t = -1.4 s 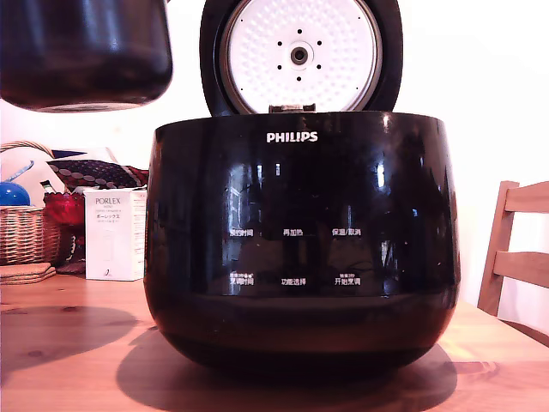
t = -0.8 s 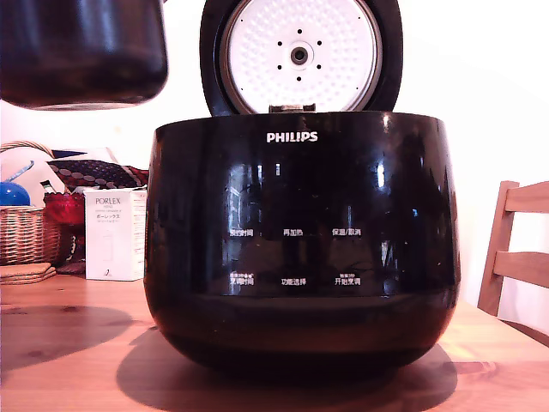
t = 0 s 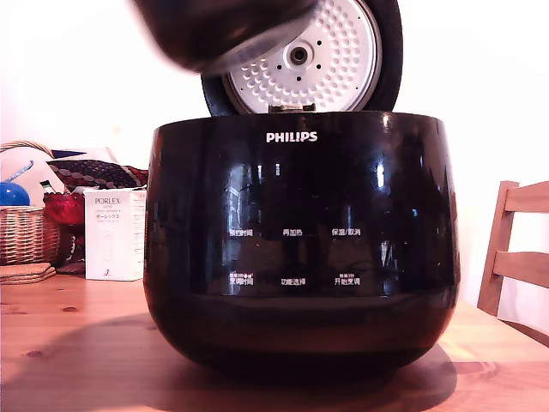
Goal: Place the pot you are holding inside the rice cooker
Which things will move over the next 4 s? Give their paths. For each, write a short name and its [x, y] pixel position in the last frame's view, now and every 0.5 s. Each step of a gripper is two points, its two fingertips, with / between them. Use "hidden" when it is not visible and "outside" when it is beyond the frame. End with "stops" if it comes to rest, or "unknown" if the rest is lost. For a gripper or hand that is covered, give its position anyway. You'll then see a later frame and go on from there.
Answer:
black inner cooking pot: [220, 7] [250, 35] [281, 63] [298, 133] [301, 149] [301, 160] [301, 180] stops
black robot gripper: outside outside [244, 39]/[254, 33] [238, 104]/[250, 98] [237, 119]/[249, 113] [242, 120]/[260, 113] [240, 100]/[257, 93] [232, 33]/[240, 30] [195, 24]/[204, 21]

